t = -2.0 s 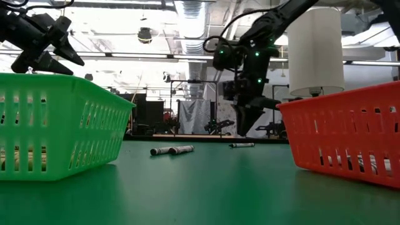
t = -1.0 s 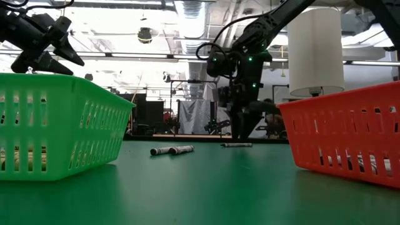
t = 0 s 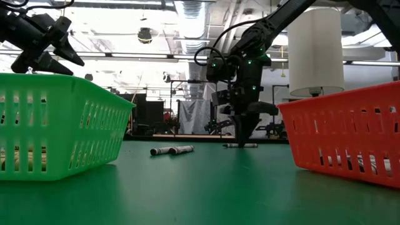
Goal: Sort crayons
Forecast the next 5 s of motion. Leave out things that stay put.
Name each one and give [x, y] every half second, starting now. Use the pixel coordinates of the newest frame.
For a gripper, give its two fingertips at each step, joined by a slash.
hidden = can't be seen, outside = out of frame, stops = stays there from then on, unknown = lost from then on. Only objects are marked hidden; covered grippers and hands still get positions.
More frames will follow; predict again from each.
black crayon: [240, 145] [238, 140] [235, 92] [257, 37] hidden [384, 89] hidden hidden hidden hidden hidden
robot's right gripper: [241, 149]/[240, 148] [237, 141]/[236, 141] [231, 91]/[231, 91] [244, 36]/[244, 36] outside [392, 78]/[392, 78] [369, 90]/[369, 91] [373, 104]/[373, 104] [392, 133]/[392, 133] [391, 150]/[382, 149] [389, 122]/[372, 123]

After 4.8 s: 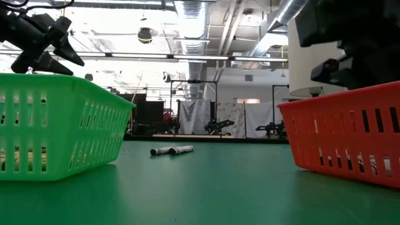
black crayon: [182, 149] [182, 149] [182, 149] [182, 149] [182, 149] [182, 149] [182, 149] [179, 149] [176, 148] [179, 145] [185, 98]
black crayon: [176, 148] [176, 148] [176, 148] [176, 148] [176, 148] [176, 148] [176, 148] [210, 148] [252, 148] [267, 147] [276, 145]
black crayon: [164, 151] [164, 151] [164, 151] [164, 151] [164, 151] [164, 151] [164, 151] [154, 150] [142, 149] [118, 147] hidden
robot's right gripper: [388, 144]/[373, 143] [350, 75]/[337, 80] [221, 43]/[218, 47] [173, 61]/[173, 62] [182, 122]/[177, 118] [194, 136]/[184, 130] [194, 141]/[183, 135] [201, 156]/[190, 151] [195, 149]/[193, 148] [198, 148]/[197, 148] [202, 102]/[202, 102]

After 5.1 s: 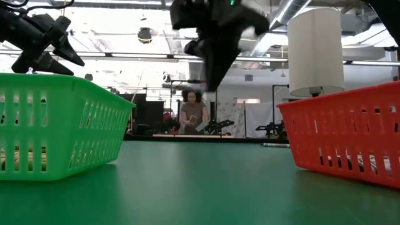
black crayon: [186, 86] [242, 65] [298, 43] [354, 22] [365, 63] [375, 98] hidden hidden hidden hidden hidden
black crayon: [278, 145] [284, 145] [289, 144] [294, 144] stops
robot's right gripper: [211, 91]/[211, 91] [277, 53]/[277, 53] outside outside outside outside outside outside [280, 60]/[281, 58] [280, 99]/[283, 93] [282, 117]/[285, 111]

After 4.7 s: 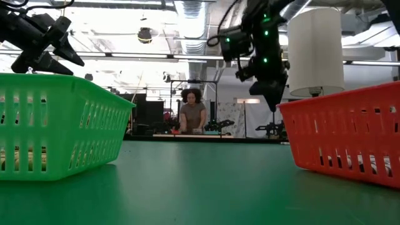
black crayon: [296, 144] [296, 144] [296, 144] [295, 144] [292, 144] [278, 145] [267, 145] [260, 146] [260, 146] [259, 146] [257, 140]
robot's right gripper: [277, 109]/[280, 102] [279, 120]/[283, 114] [285, 124]/[285, 123] [292, 131]/[292, 131] [297, 141]/[297, 141] [259, 122]/[259, 122] [256, 99]/[258, 100] [255, 131]/[259, 131] [252, 146]/[256, 145] [255, 149]/[258, 148] [260, 149]/[261, 149]

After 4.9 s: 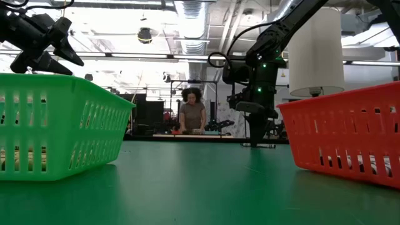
black crayon: [258, 146] [251, 118] [244, 91] [316, 44] [365, 47] hidden hidden hidden hidden hidden hidden
robot's right gripper: [260, 149]/[260, 149] [254, 136]/[254, 136] [240, 92]/[240, 93] [308, 47]/[308, 47] [360, 48]/[360, 48] outside outside/[398, 101] [338, 81]/[329, 83] [171, 37]/[171, 37] [109, 20]/[111, 21] [94, 40]/[97, 41]

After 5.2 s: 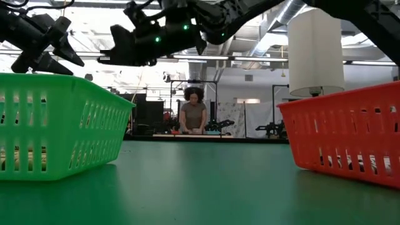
black crayon: hidden hidden hidden hidden hidden [141, 149] [163, 150] [190, 151] [213, 151] [231, 153] [233, 153]
robot's left gripper: [74, 73]/[84, 66] [85, 76]/[90, 70] [80, 102]/[80, 102] [83, 131]/[83, 131] [93, 148]/[93, 148] [127, 132]/[127, 132] [125, 89]/[125, 89] [108, 44]/[108, 40] [105, 50]/[108, 39] [100, 55]/[103, 45] [100, 55]/[104, 45]
robot's right gripper: [99, 57]/[102, 58] outside outside outside outside outside [186, 53]/[184, 52] [184, 112]/[180, 110] [204, 122]/[192, 119] [240, 154]/[223, 151] [246, 160]/[235, 158]

